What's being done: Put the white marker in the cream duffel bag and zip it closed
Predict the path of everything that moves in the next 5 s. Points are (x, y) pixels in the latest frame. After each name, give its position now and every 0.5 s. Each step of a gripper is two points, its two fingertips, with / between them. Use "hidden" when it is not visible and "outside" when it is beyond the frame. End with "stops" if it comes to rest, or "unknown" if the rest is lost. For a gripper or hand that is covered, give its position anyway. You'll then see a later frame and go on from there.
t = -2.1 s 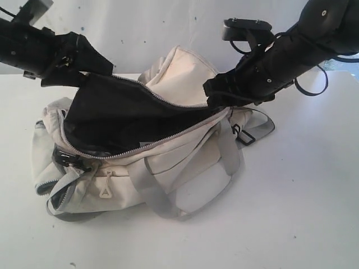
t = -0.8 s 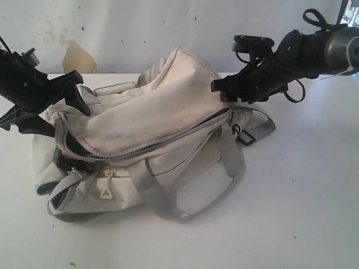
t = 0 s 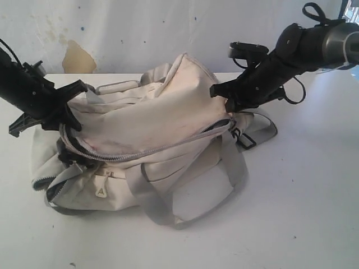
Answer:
cream duffel bag: (144, 141) (147, 136) (151, 138) stops
robot's left gripper: (78, 131)/(81, 129) (84, 86)/(86, 84) (55, 85)/(86, 70) (50, 75)/(84, 63) (141, 152)/(180, 150) (192, 161)/(237, 161) (211, 176)/(243, 175) (227, 168)/(258, 167) (223, 166)/(252, 170) (231, 162)/(260, 166) (227, 156)/(251, 160)
robot's right gripper: (226, 110)/(229, 110) (233, 125)/(236, 125) (226, 123)/(242, 126) (233, 89)/(260, 98) (232, 90)/(256, 99) (248, 96)/(272, 105) (251, 96)/(275, 105) (251, 95)/(275, 105) (251, 95)/(275, 104) stops

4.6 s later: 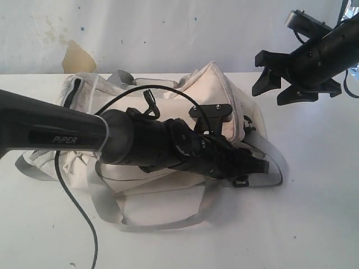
robot's left gripper: (229, 165)/(258, 169) (233, 158)/(245, 160) (240, 180)/(241, 181) (233, 188)/(234, 188) (223, 179)/(224, 179) (160, 161)/(161, 161) (90, 129)/(91, 129) (105, 146)/(105, 146) (120, 146)/(121, 146) (110, 123)/(111, 123) (44, 121)/(45, 122)
robot's right gripper: (252, 93)/(275, 102) (252, 93)/(275, 101) (238, 106)/(259, 116) (225, 129)/(234, 134) (229, 131)/(230, 132) (232, 128)/(234, 129) (235, 124)/(236, 125) (240, 121)/(241, 122) (244, 116)/(245, 117) (247, 117)/(248, 118) (248, 120)/(250, 120)

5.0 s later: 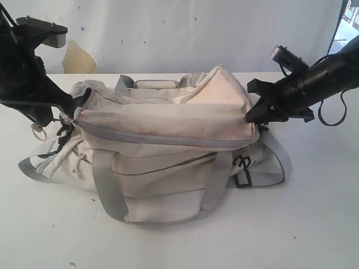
cream duffel bag: (159, 138) (159, 138) (159, 138) (159, 138) (158, 137) (157, 137) (154, 136) (145, 139) stops
robot's left gripper: (44, 121)/(45, 122) (55, 104)/(56, 104) (84, 105)/(85, 105) (77, 98)/(78, 97) (71, 92)/(72, 92) (62, 76)/(63, 75) (52, 60)/(53, 60) (51, 54)/(52, 54) (49, 52)/(71, 48) (39, 55)/(52, 54) outside/(12, 95)
robot's right gripper: (248, 120)/(250, 120) (241, 92)/(265, 93) (166, 125)/(182, 104) (127, 123)/(143, 100) (107, 132)/(110, 128) (110, 130)/(111, 128) (116, 127)/(117, 124) (121, 137)/(121, 134) (113, 143)/(127, 126) (134, 115)/(170, 110) (249, 116)/(249, 116)

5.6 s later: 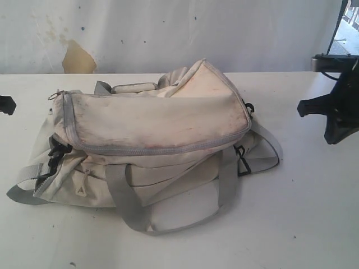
robot's right gripper: (328, 141)/(328, 141) outside outside outside outside outside outside outside stops

